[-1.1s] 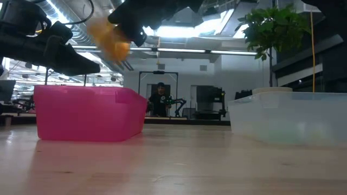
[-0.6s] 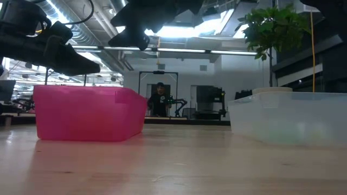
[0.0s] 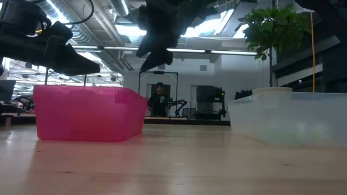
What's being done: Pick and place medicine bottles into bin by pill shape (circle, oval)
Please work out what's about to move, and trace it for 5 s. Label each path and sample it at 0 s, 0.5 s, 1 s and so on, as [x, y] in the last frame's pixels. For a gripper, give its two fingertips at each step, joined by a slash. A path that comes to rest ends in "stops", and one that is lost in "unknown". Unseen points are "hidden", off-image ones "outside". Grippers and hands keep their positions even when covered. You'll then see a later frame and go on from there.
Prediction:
robot's right gripper: [135, 56]/[139, 71] [160, 43]/[163, 55] [205, 45]/[209, 56] [248, 31]/[246, 47] [264, 43]/[260, 56] [264, 58]/[262, 69] [268, 58]/[262, 67] [269, 58]/[262, 67] [269, 58]/[262, 67] [269, 58]/[262, 67] [272, 54]/[263, 62]

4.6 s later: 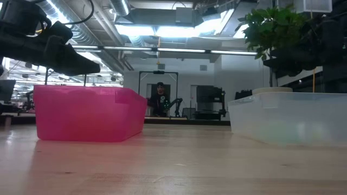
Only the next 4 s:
robot's right gripper: [269, 58]/[262, 67] [274, 53]/[264, 61] [278, 52]/[265, 62] stops

